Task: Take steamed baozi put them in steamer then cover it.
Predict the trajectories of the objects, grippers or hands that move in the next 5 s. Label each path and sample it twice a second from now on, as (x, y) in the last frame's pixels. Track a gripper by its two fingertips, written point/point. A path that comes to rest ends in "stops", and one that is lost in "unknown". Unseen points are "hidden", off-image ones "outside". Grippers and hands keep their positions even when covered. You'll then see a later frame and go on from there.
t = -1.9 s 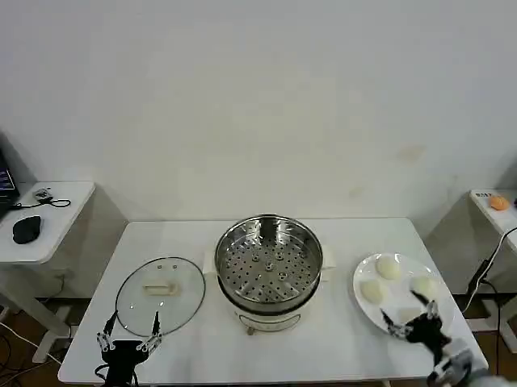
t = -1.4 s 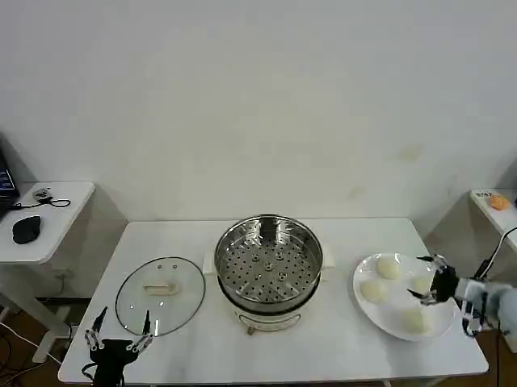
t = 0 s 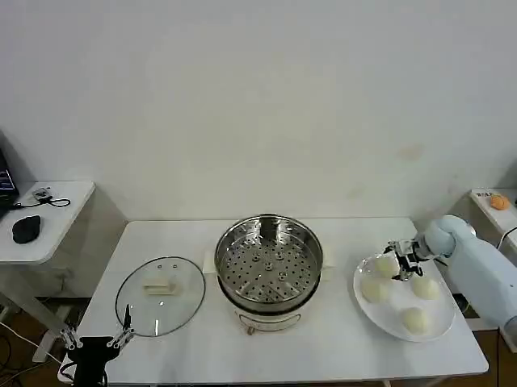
white baozi: (388, 268) (390, 262) (378, 237) (327, 210) (283, 214) (272, 225) (262, 237) (257, 240) stops
robot's left gripper: (88, 301)/(128, 301) (88, 301)/(128, 301) (91, 300)/(130, 301) (86, 299)/(126, 299) (81, 299)/(121, 299) (79, 300)/(120, 299) (75, 300)/(116, 299) (78, 298)/(119, 296) (94, 290)/(133, 291) (105, 277)/(142, 282) (102, 273)/(138, 278)
robot's right gripper: (388, 279)/(382, 260) (392, 276)/(385, 257) (378, 238)/(370, 218) (309, 217)/(296, 198) (275, 241)/(256, 227) (278, 243)/(257, 236) (273, 246)/(249, 240) (280, 235)/(255, 228) (347, 238)/(325, 220) (408, 285)/(390, 259) (406, 305)/(394, 279)

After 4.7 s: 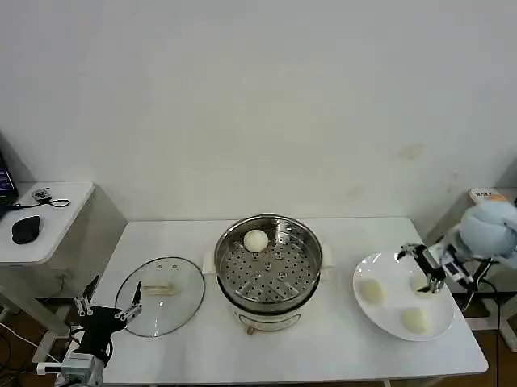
white baozi: (373, 290) (373, 290) (373, 290) (373, 290) (379, 281) (376, 253) (329, 225) (273, 239) (245, 262) (237, 269) (236, 271)
robot's left gripper: (104, 273)/(140, 278) (100, 274)/(136, 279) (97, 276)/(134, 280) (96, 276)/(132, 281) (97, 275)/(134, 279) (103, 272)/(140, 277) (100, 269)/(137, 274) (94, 268)/(131, 272) (89, 269)/(127, 273) (88, 268)/(126, 272) (92, 269)/(130, 272)
robot's right gripper: (414, 300)/(398, 273) (398, 307)/(387, 280) (384, 306)/(375, 281) (376, 303)/(370, 282) (383, 295)/(377, 274) (375, 260)/(368, 237) (319, 241)/(313, 216) (267, 260)/(262, 236) (243, 279)/(240, 256) (236, 286)/(232, 262) (241, 279)/(236, 252)

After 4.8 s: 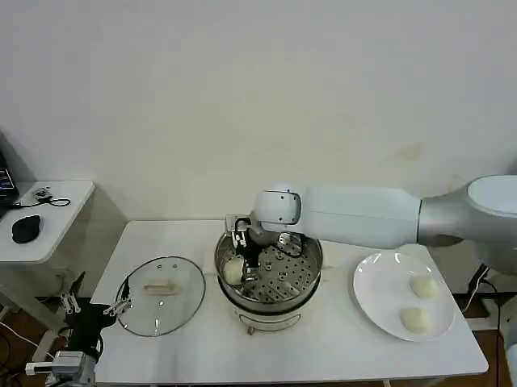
white baozi: (414, 320) (414, 320) (414, 320) (414, 320) (414, 320) (414, 320) (414, 320) (416, 319) (410, 288) (364, 238) (314, 235)
robot's left gripper: (89, 269)/(127, 273) (95, 266)/(133, 270) (106, 266)/(143, 271) (112, 271)/(147, 277) (113, 276)/(148, 282) (112, 277)/(147, 282) (111, 278)/(145, 283) (109, 278)/(144, 283) (107, 275)/(142, 280) (105, 275)/(140, 279) (95, 278)/(131, 282)
robot's right gripper: (238, 284)/(233, 257) (264, 268)/(257, 241) (339, 260)/(330, 232) (401, 291)/(389, 262) (423, 323)/(409, 295) (428, 334)/(414, 306) (422, 338)/(410, 312) (421, 333)/(411, 312) (413, 301)/(405, 280) (363, 243)/(355, 222) (312, 247)/(300, 228)

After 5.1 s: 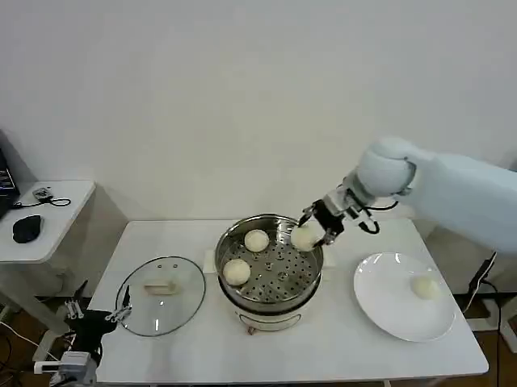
white baozi: (305, 237) (294, 253) (283, 270) (277, 283) (279, 287) stops
robot's left gripper: (93, 278)/(129, 282) (82, 276)/(119, 280) (73, 274)/(112, 278) (71, 275)/(110, 278) (73, 276)/(111, 279) (73, 274)/(112, 277) (80, 270)/(118, 274) (92, 262)/(128, 268) (96, 263)/(131, 269) (95, 265)/(129, 271) (93, 266)/(128, 272)
robot's right gripper: (309, 254)/(294, 236) (294, 275)/(275, 261) (288, 285)/(268, 275) (288, 294)/(267, 285) (294, 298)/(267, 286) (292, 284)/(264, 271) (301, 248)/(279, 227) (367, 243)/(354, 217) (416, 273)/(407, 247) (429, 292)/(422, 267) (429, 299)/(424, 274)

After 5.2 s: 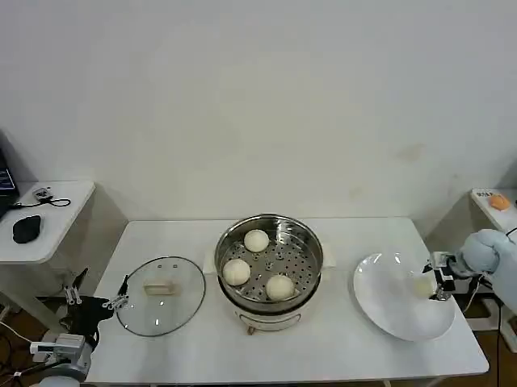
white baozi: (425, 287) (423, 274) (396, 233) (322, 213) (292, 236) (294, 248) (292, 253) stops
robot's right gripper: (426, 298)/(422, 278) (427, 295)/(423, 277) (393, 245)/(390, 225) (320, 226)/(318, 205) (291, 250)/(290, 230) (293, 260)/(292, 241) (293, 263)/(291, 244) (292, 265)/(290, 240) (289, 254)/(288, 228) (276, 223)/(287, 196) (316, 200)/(343, 183)

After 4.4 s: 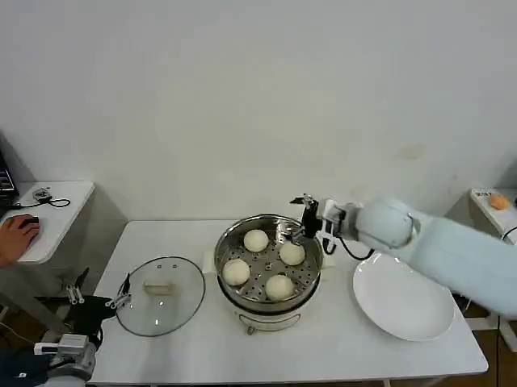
glass lid with cream handle: (160, 296) (160, 296) (160, 296) (160, 296) (160, 296) (157, 294) (148, 287) (136, 276) (127, 252) (164, 243) (210, 246)
robot's left gripper: (93, 266)/(128, 270) (100, 266)/(134, 273) (116, 273)/(141, 289) (146, 281)/(156, 300) (157, 272)/(163, 290) (166, 272)/(166, 272) (163, 272)/(163, 272) (142, 256)/(142, 256) (127, 225)/(127, 225) (163, 215)/(163, 215) (214, 219)/(214, 219)
robot's right gripper: (279, 232)/(286, 204) (294, 201)/(318, 180) (412, 226)/(446, 220) (449, 252)/(487, 251) (455, 267)/(493, 267) (456, 275)/(495, 276) (451, 278)/(490, 278) (438, 281)/(475, 279) (415, 287)/(449, 282) (393, 291)/(426, 284) (381, 294)/(413, 286)

